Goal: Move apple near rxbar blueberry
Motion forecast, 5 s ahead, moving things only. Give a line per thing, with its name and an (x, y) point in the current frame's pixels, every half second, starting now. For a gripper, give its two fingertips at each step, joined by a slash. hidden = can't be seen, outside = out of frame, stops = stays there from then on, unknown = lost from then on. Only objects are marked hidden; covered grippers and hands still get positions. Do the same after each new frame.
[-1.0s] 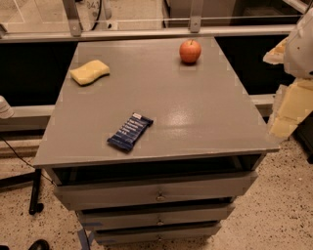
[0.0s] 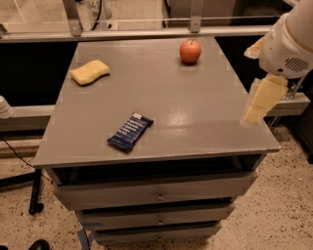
red apple: (190, 51) (190, 51) (190, 51) (190, 51) (190, 51) (190, 51) (190, 51) (191, 51) (192, 50) (190, 53) (191, 58)
robot gripper with yellow fingers: (246, 123)/(246, 54) (229, 105)/(236, 43) (218, 89)/(232, 35) (208, 77)/(228, 34) (199, 65)/(224, 32) (188, 61)/(208, 37) (180, 59)/(197, 40) (181, 57)/(194, 40) (186, 54)/(194, 41) (186, 57)/(194, 42) (189, 64)/(195, 44)

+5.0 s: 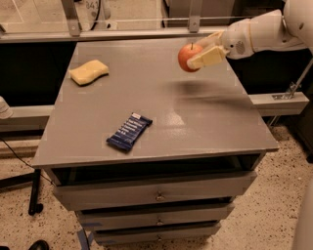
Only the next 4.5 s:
red apple: (191, 58) (185, 77) (170, 101) (160, 116) stops
robot gripper with yellow fingers: (189, 64)/(195, 44) (185, 86)/(187, 60) (171, 113)/(171, 84) (162, 129)/(160, 99) (162, 129)/(160, 99) (165, 136)/(163, 98) (168, 143)/(165, 98) (188, 140)/(187, 88) (208, 136)/(208, 79) (233, 116)/(239, 58)

